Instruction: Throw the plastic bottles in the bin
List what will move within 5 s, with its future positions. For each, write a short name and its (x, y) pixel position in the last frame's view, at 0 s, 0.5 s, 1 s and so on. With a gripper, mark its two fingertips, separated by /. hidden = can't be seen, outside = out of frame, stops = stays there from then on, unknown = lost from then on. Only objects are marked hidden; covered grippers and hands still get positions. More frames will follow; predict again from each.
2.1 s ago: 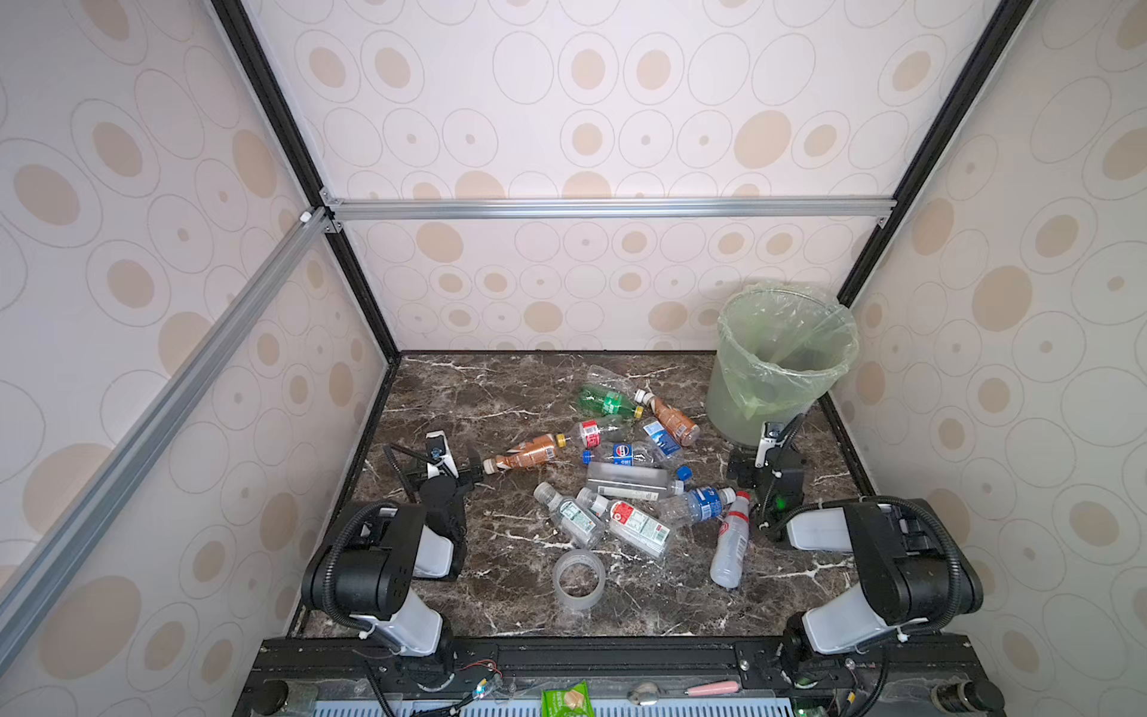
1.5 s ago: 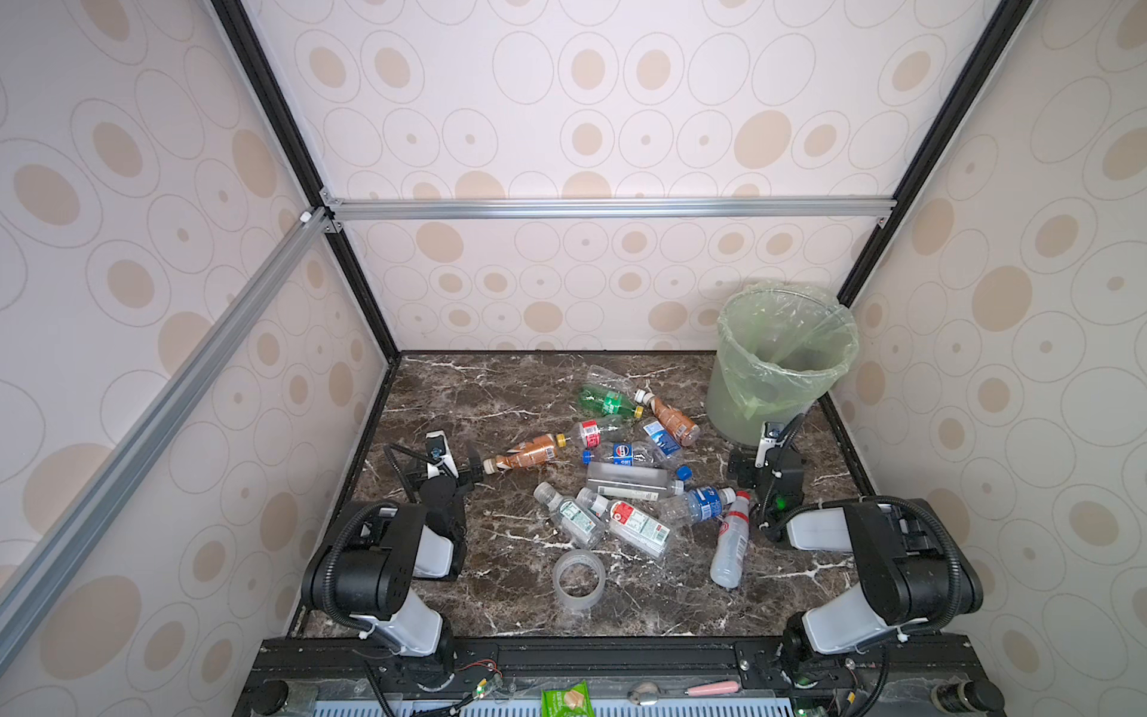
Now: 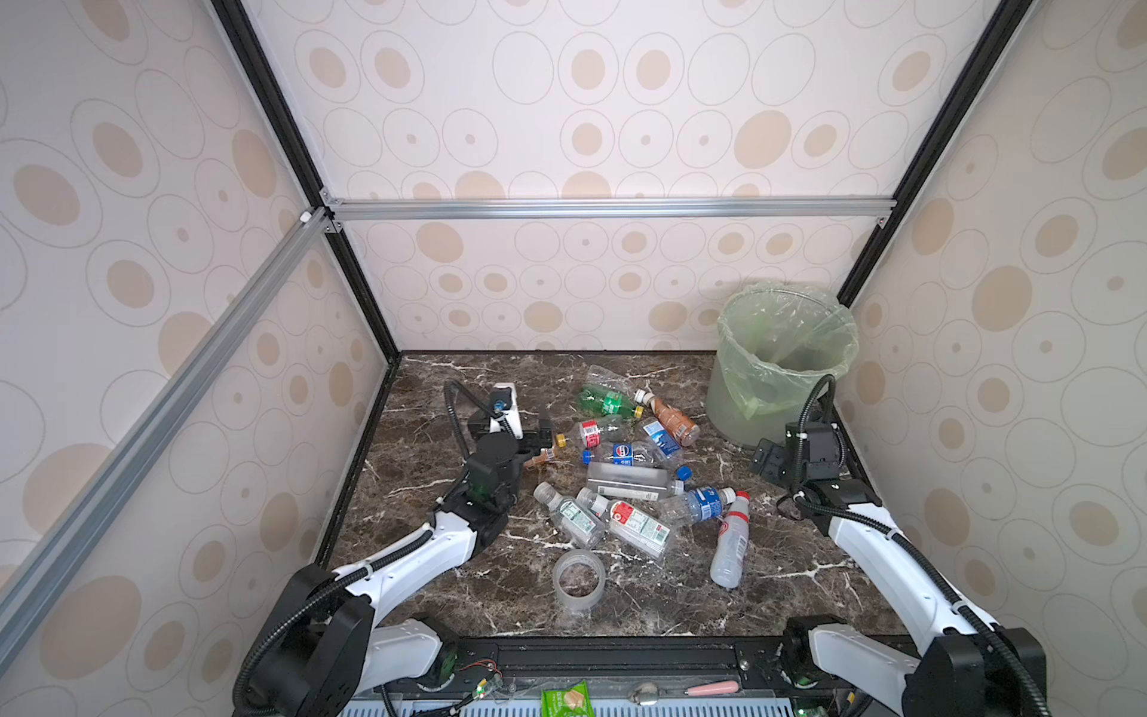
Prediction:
clear bottle with red cap: (731, 540) (731, 540) (732, 540) (733, 539) (738, 528) (751, 474) (751, 369) (846, 217) (787, 323) hidden hidden
robot's left gripper: (495, 402)/(546, 403) (603, 398)/(649, 421) (621, 410)/(663, 438) (623, 408)/(666, 433) (621, 408)/(664, 431) (622, 398)/(668, 421) (614, 373)/(666, 392) (631, 327)/(688, 345) (635, 343)/(689, 363) (631, 355)/(684, 376) (621, 359)/(673, 376)
robot's right gripper: (763, 451)/(808, 470) (737, 512)/(775, 529) (726, 525)/(759, 541) (719, 526)/(748, 540) (726, 525)/(746, 535) (740, 468)/(759, 476) (736, 363)/(759, 366) (824, 219)/(860, 221) (759, 279)/(817, 282) (783, 246)/(847, 252) (771, 255)/(833, 260)

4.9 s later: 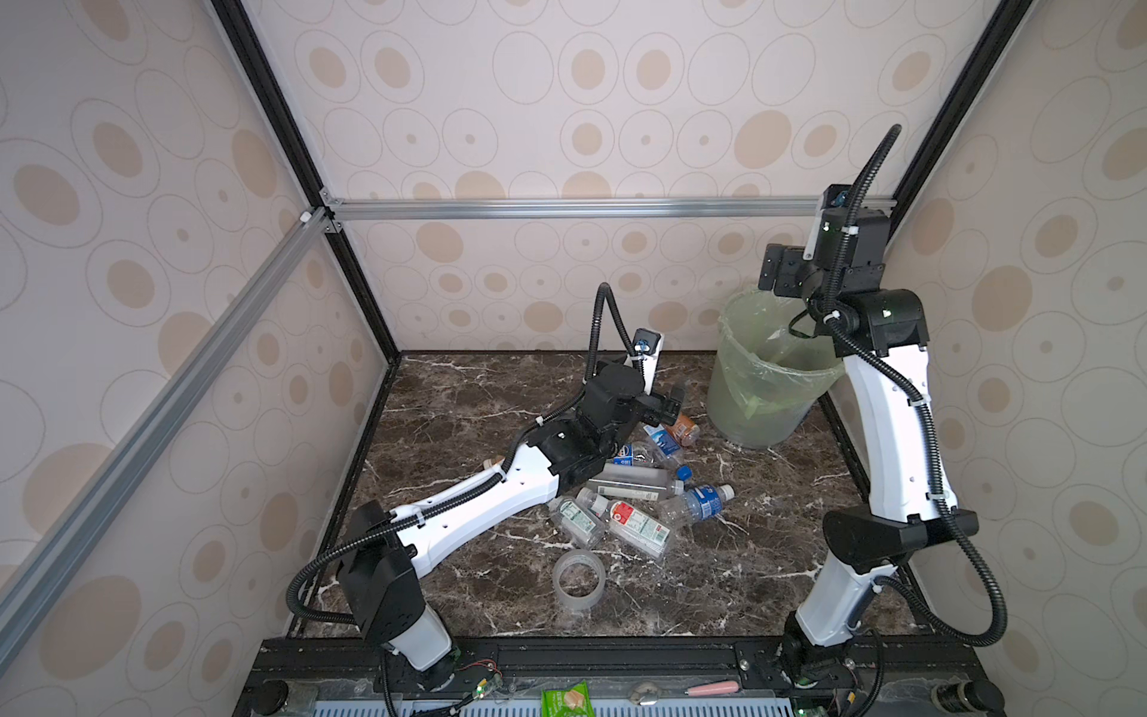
brown coffee bottle: (525, 454) (525, 454) (525, 454) (525, 454) (525, 454) (525, 455) (527, 457) (527, 444) (527, 428) (545, 390) (594, 378)
robot's left gripper: (628, 357)/(680, 377) (517, 368)/(567, 367) (497, 435)/(544, 436) (515, 433)/(557, 440) (513, 443)/(555, 453) (511, 446)/(548, 456) (509, 457)/(541, 465) (511, 475)/(532, 477) (515, 468)/(531, 469) (540, 419)/(555, 421) (595, 402)/(610, 408)
robot's right gripper: (776, 252)/(840, 258) (639, 348)/(688, 332) (617, 417)/(659, 398) (615, 429)/(655, 412) (617, 423)/(657, 408) (616, 423)/(656, 409) (616, 423)/(656, 410) (616, 423)/(656, 410) (611, 423)/(650, 414) (602, 386)/(636, 388) (599, 361)/(630, 366)

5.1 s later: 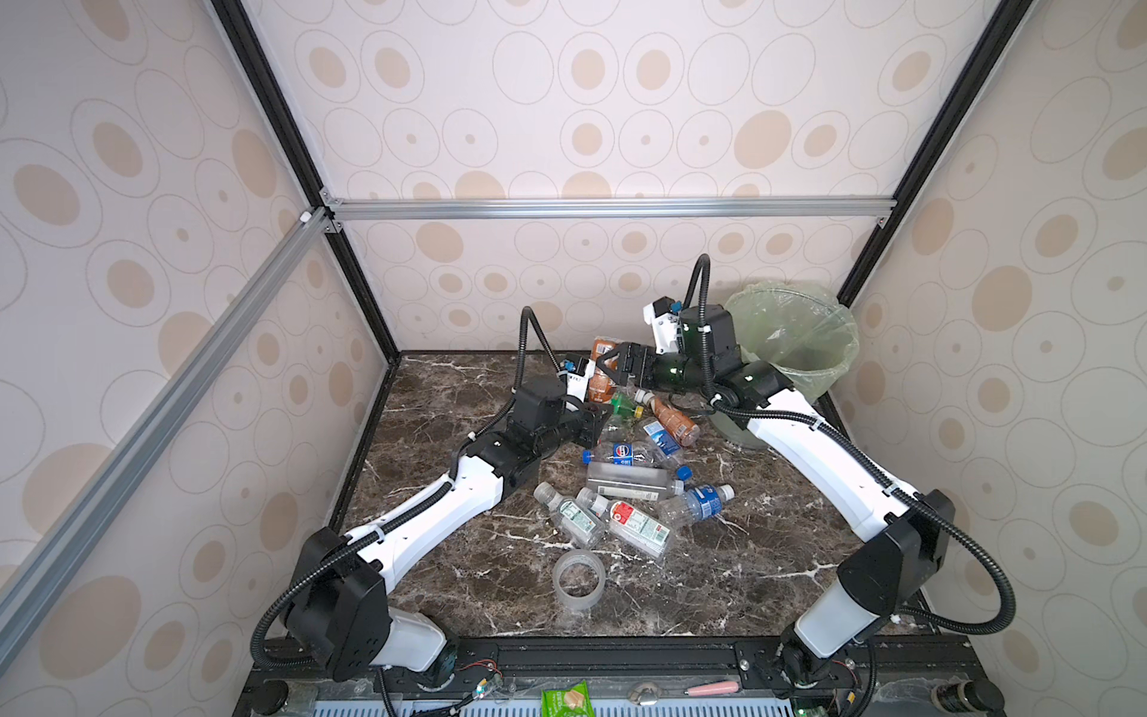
brown coffee bottle: (600, 376) (611, 382) (615, 382) (664, 374) (709, 357) (755, 340) (771, 351) hidden hidden hidden hidden
robot's left gripper: (596, 404)/(612, 409) (605, 407)/(620, 413) (599, 404)/(622, 411) (598, 367)/(644, 380) (633, 311)/(680, 326) (642, 320)/(687, 336) (639, 329)/(683, 346) (615, 332)/(661, 342) (530, 413)/(572, 400) (515, 490)/(552, 462) (518, 510)/(551, 478)
robot's right gripper: (599, 362)/(629, 366) (595, 355)/(620, 360) (602, 354)/(619, 358) (669, 312)/(690, 315) (813, 218)/(852, 217) (790, 250)/(849, 252) (825, 217)/(895, 228) (784, 241)/(846, 248) (647, 353)/(695, 340) (616, 398)/(658, 382) (618, 412)/(660, 396)

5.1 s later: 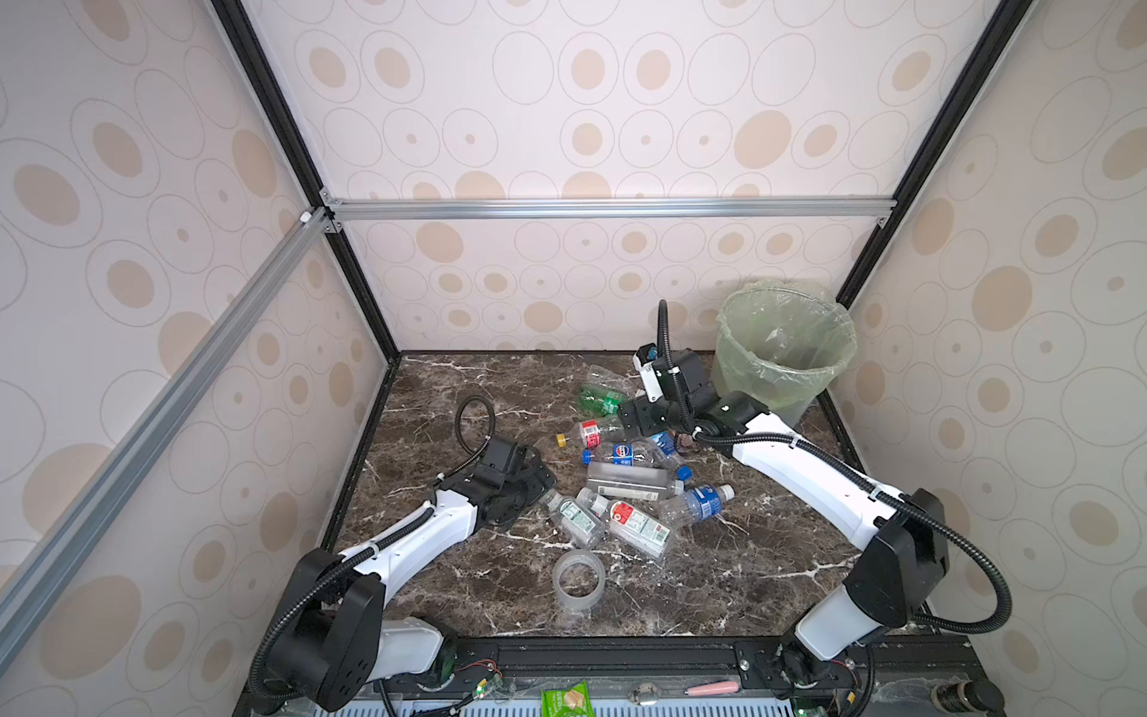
small clear bottle with white cap: (570, 514) (570, 514) (570, 514) (570, 514) (568, 519) (549, 497) (534, 451) (543, 401) (556, 387) stops
robot's left gripper: (521, 509)/(553, 477) (529, 507)/(560, 477) (536, 503)/(561, 479) (538, 506)/(557, 487) (542, 501)/(556, 487) (528, 492)/(540, 479) (503, 423)/(516, 412) (513, 367)/(528, 356) (533, 363)/(547, 352) stops
robot's right gripper: (618, 411)/(660, 396) (618, 411)/(660, 396) (617, 411)/(659, 396) (618, 417)/(660, 402) (617, 416)/(659, 401) (617, 416)/(658, 402) (599, 423)/(636, 407) (558, 414)/(592, 392) (544, 408)/(579, 389) stops

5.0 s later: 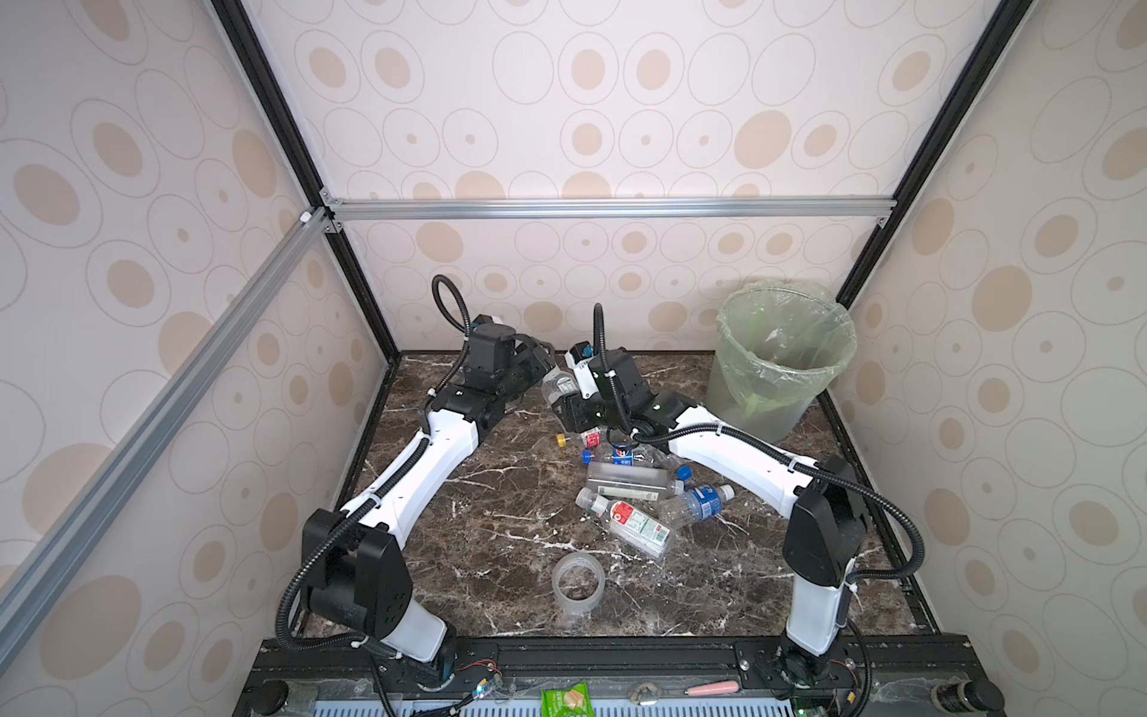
small clear bottle with white cap: (561, 389) (592, 378) (681, 308) (763, 233) hidden hidden hidden hidden hidden hidden hidden
robot's left gripper: (531, 364)/(551, 347) (515, 352)/(549, 326) (550, 300)/(589, 284) (645, 265)/(695, 270) (637, 279)/(687, 285) (634, 288)/(684, 295) (576, 305)/(626, 309) (532, 381)/(573, 367) (545, 464)/(566, 427) (552, 462)/(561, 422) (561, 463)/(566, 425)
robot's right gripper: (552, 406)/(575, 397) (578, 401)/(599, 395) (670, 326)/(697, 322) (784, 241)/(826, 236) (776, 307)/(834, 312) (798, 283)/(861, 293) (748, 314)/(804, 318) (669, 362)/(718, 354) (636, 388)/(681, 375) (628, 396)/(672, 381) (607, 432)/(646, 410)

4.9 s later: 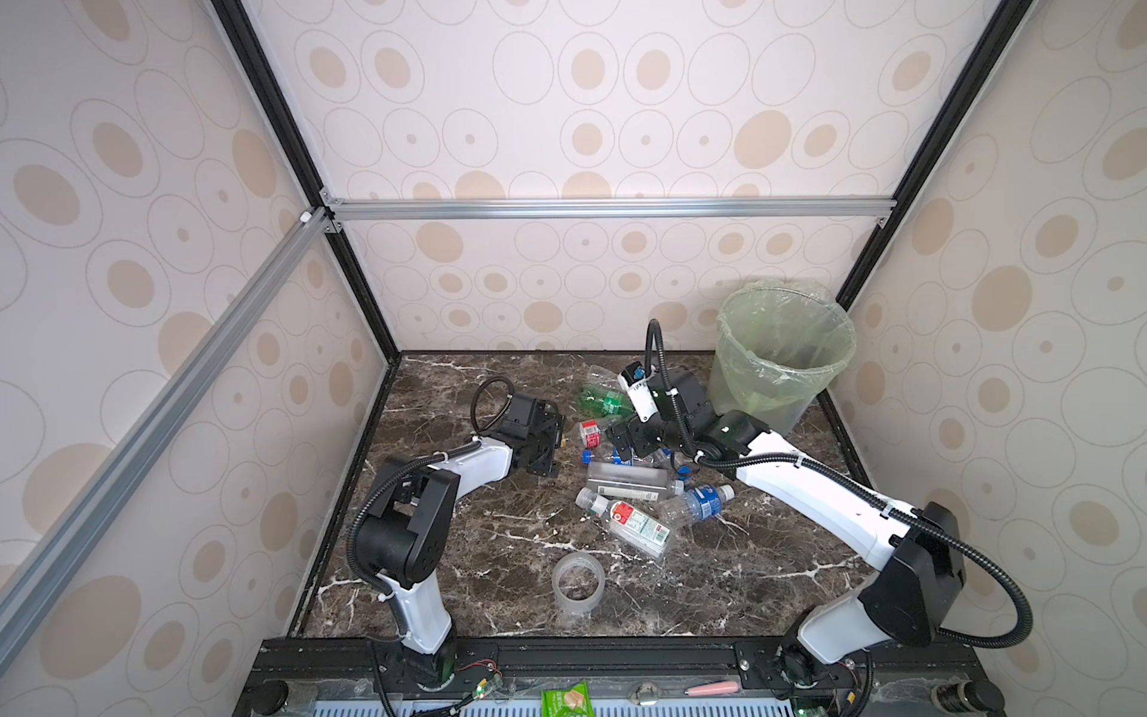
red-label bottle with yellow cap: (595, 434) (595, 434) (595, 434) (595, 434) (595, 434) (597, 436) (597, 436) (604, 402) (607, 369) (606, 346) (611, 348)
robot's left gripper: (561, 463)/(566, 424) (563, 462)/(566, 427) (565, 463)/(567, 430) (566, 456)/(567, 431) (566, 453)/(566, 439) (564, 451)/(565, 438) (563, 447)/(565, 434) (572, 412)/(574, 399) (578, 379)/(579, 365) (574, 362)/(574, 347) (576, 361)/(575, 346)
robot's right gripper: (607, 431)/(646, 409) (609, 430)/(648, 408) (611, 429)/(651, 407) (612, 431)/(651, 408) (613, 432)/(652, 410) (614, 434)/(654, 412) (616, 428)/(656, 411) (626, 385)/(665, 387) (626, 348)/(657, 366) (619, 326)/(643, 352) (616, 321)/(627, 338)

